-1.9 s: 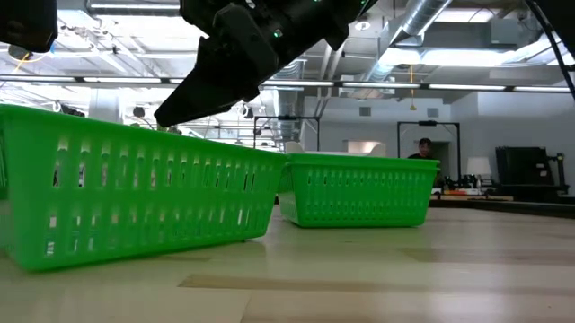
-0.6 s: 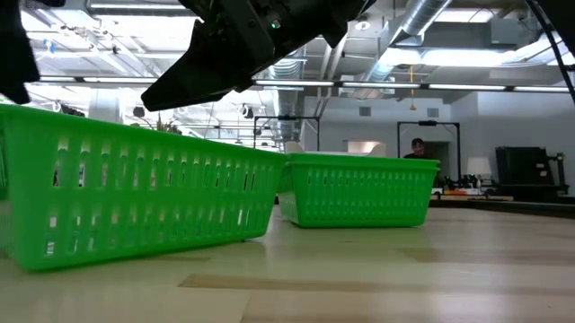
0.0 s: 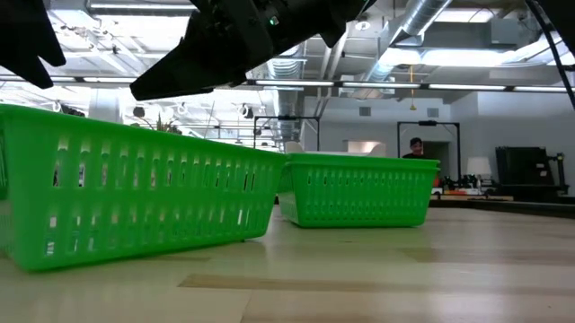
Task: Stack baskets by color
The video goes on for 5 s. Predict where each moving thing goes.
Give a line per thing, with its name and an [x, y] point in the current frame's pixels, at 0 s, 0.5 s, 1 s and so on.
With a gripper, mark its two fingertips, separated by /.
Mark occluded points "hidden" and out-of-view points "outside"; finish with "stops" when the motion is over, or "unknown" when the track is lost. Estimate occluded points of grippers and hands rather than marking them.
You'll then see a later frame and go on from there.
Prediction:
green plastic basket: [126, 184] [126, 184] [123, 185] [119, 186] [167, 114] [231, 51] [309, 90] [346, 130] [356, 170] [355, 179] [355, 179]
robot's left gripper: [49, 86]/[61, 66] [51, 86]/[62, 66] [50, 87]/[62, 67] [50, 87]/[62, 67] [50, 87]/[62, 67] [50, 84]/[60, 64] [75, 76]/[86, 56] [77, 78]/[90, 58] [83, 76]/[95, 55] [96, 70]/[109, 49] [152, 32]/[162, 10]
robot's right gripper: [134, 86]/[137, 93] [144, 98]/[142, 103] [144, 148]/[139, 147] [161, 164]/[156, 162] [164, 164]/[163, 164] outside [362, 35]/[362, 35] [355, 122]/[354, 123] [370, 145]/[367, 147] [368, 132]/[362, 139] outside

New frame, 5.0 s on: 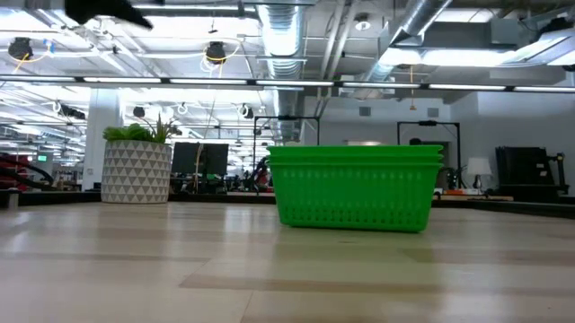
robot's left gripper: [152, 32]/[162, 10] outside outside outside [124, 5]/outside [137, 54]/[122, 28] [136, 72]/[124, 46] [134, 86]/[122, 62] stops
robot's right gripper: outside outside outside outside outside/[480, 21] [507, 43]/[476, 67] stops

